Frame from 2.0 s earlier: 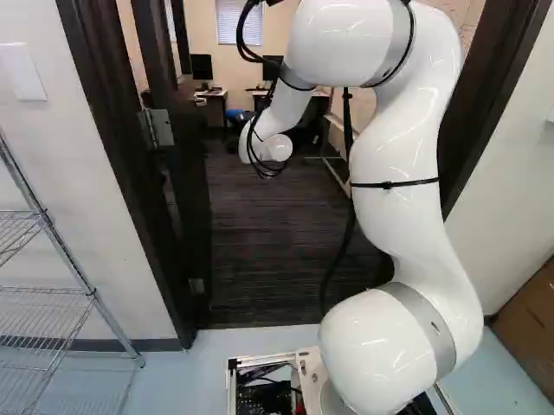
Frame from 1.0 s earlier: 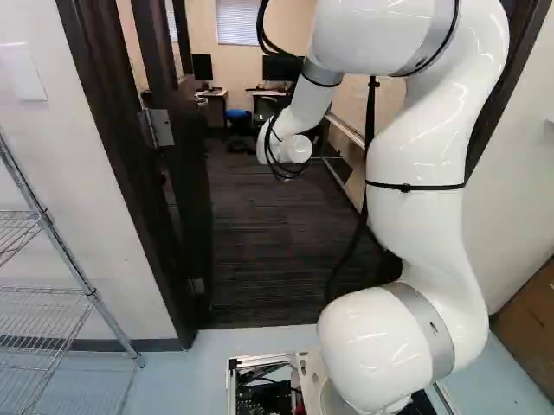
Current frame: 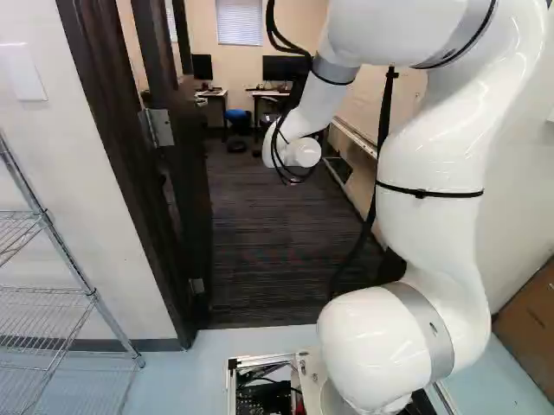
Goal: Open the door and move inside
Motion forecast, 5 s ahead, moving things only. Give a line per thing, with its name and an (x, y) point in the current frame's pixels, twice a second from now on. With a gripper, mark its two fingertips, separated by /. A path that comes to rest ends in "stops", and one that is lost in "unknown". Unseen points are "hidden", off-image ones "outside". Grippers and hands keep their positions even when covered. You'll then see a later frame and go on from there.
robot's right gripper: (257, 152)/(287, 149) (263, 155)/(293, 152) (271, 163)/(304, 160) (279, 174)/(314, 172) (284, 183)/(321, 181) (287, 188)/(324, 186) stops

